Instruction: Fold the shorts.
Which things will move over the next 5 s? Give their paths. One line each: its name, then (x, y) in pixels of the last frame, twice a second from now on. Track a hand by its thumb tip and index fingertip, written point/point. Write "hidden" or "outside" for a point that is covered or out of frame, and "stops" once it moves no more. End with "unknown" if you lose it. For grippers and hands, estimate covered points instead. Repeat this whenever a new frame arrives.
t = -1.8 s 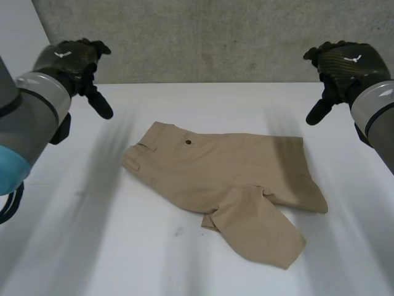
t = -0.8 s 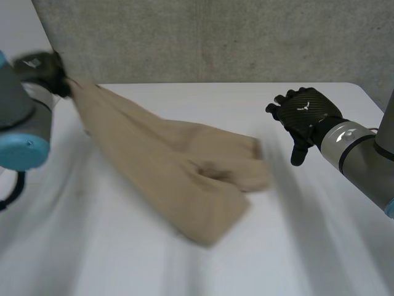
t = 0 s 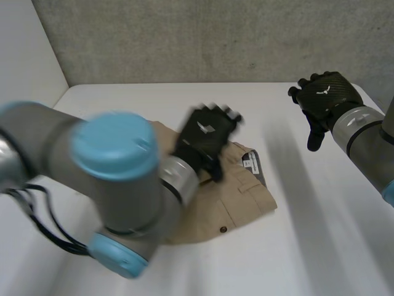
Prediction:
khaki shorts: (185, 188) (185, 188) (187, 188) (188, 187) (188, 179) (206, 34) (209, 150) (209, 155) (209, 155) (211, 159) (211, 159)
left black-gloved robot hand: (218, 179)/(239, 118) (113, 208)/(120, 160) (109, 218)/(117, 173) (121, 200)/(123, 179) (119, 172)/(122, 157) outside (132, 194)/(142, 158) (117, 205)/(127, 165) (131, 200)/(138, 181) (130, 197)/(138, 181) (128, 192)/(135, 177)
right black-gloved robot hand: (313, 148)/(290, 92) (239, 182)/(219, 142) (239, 174)/(228, 162) (251, 189)/(233, 151) (241, 174)/(229, 156) outside (275, 186)/(264, 163) (288, 188)/(281, 170) (286, 190)/(280, 172) (295, 208)/(282, 183) (286, 214)/(273, 187)

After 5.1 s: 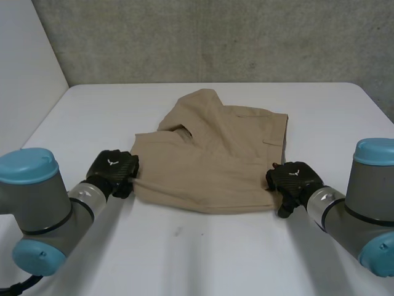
khaki shorts: (211, 158) (212, 195) (209, 183) (223, 52) (213, 116) (207, 182) (211, 217) (210, 216) (206, 213) stops
left black-gloved robot hand: (128, 191)/(134, 176) (114, 249)/(129, 229) (116, 187)/(129, 170) outside (132, 191)/(144, 165) (114, 251)/(141, 217) (121, 267)/(161, 209) (145, 175)/(162, 142) (140, 172)/(151, 152) (126, 184)/(145, 156) (118, 193)/(137, 168)
right black-gloved robot hand: (283, 214)/(271, 187) (314, 247)/(283, 217) (309, 187)/(289, 165) outside (281, 178)/(266, 155) (306, 226)/(279, 200) (335, 262)/(296, 231) (325, 258)/(291, 227) (325, 255)/(291, 224) (322, 253)/(289, 222) (322, 255)/(289, 222)

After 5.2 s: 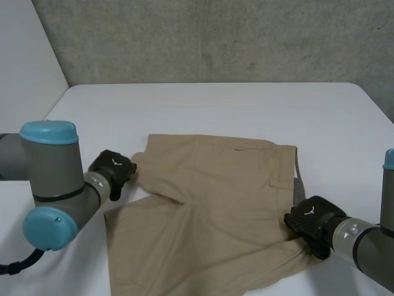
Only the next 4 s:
khaki shorts: (205, 213) (205, 213) (203, 214) (202, 213) (202, 204) (207, 187) (212, 167) stops
left black-gloved robot hand: (115, 197)/(134, 173) (127, 185)/(137, 161) (129, 186)/(138, 169) (117, 188)/(130, 160) (123, 249)/(137, 210) (137, 231)/(151, 200) (148, 145)/(156, 123) (147, 168)/(155, 130) (147, 191)/(155, 138)
right black-gloved robot hand: (322, 255)/(289, 223) (322, 256)/(289, 223) (322, 255)/(287, 220) (311, 238)/(285, 210) (294, 195)/(283, 175) (297, 174)/(288, 155) (304, 159)/(297, 139) (298, 175)/(291, 152) (293, 191)/(286, 165)

